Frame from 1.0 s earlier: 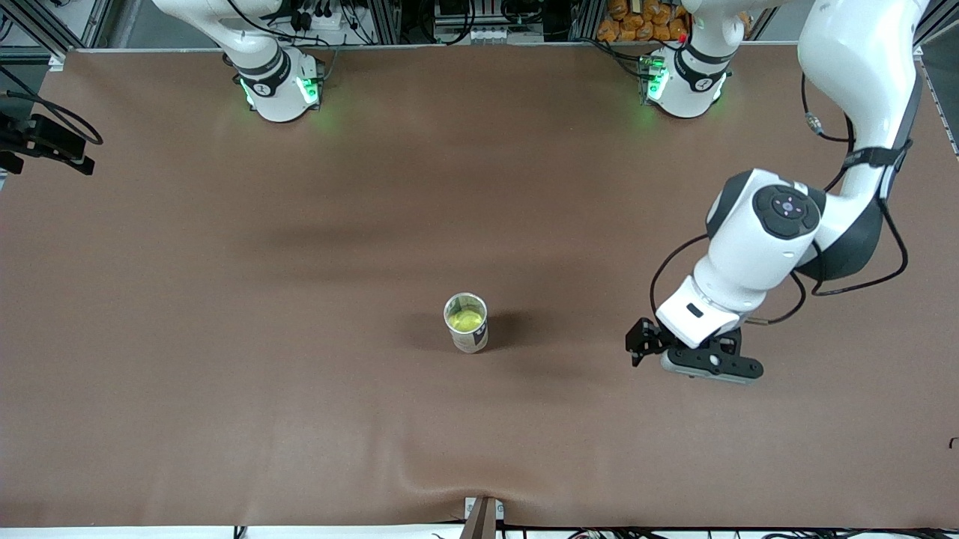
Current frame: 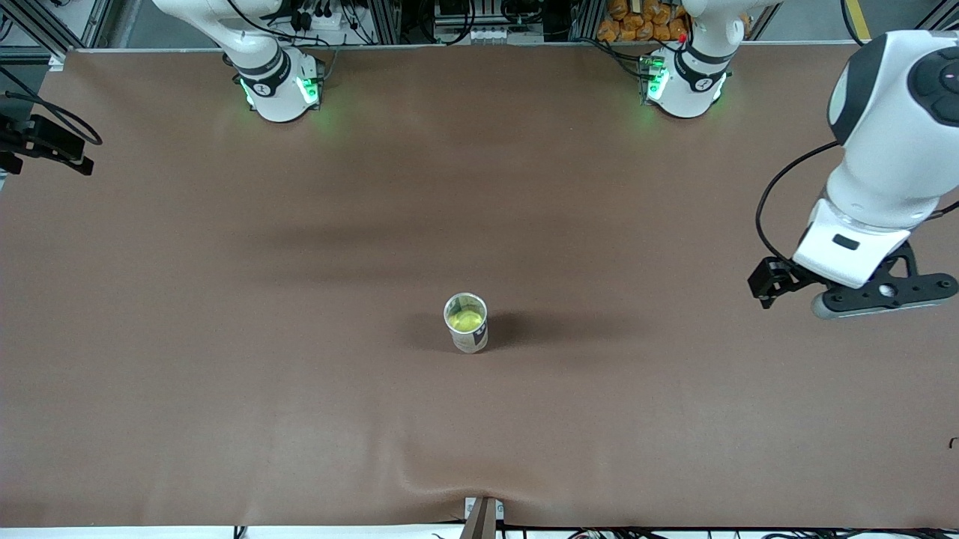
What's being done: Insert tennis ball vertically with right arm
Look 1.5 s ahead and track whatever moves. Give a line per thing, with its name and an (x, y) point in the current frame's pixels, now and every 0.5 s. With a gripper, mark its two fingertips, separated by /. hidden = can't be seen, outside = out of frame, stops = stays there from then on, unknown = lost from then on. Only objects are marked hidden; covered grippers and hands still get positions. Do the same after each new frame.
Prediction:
robot's left gripper: (765, 304)/(831, 295) (792, 284)/(862, 273) (829, 234)/(898, 230) (834, 195)/(901, 192)

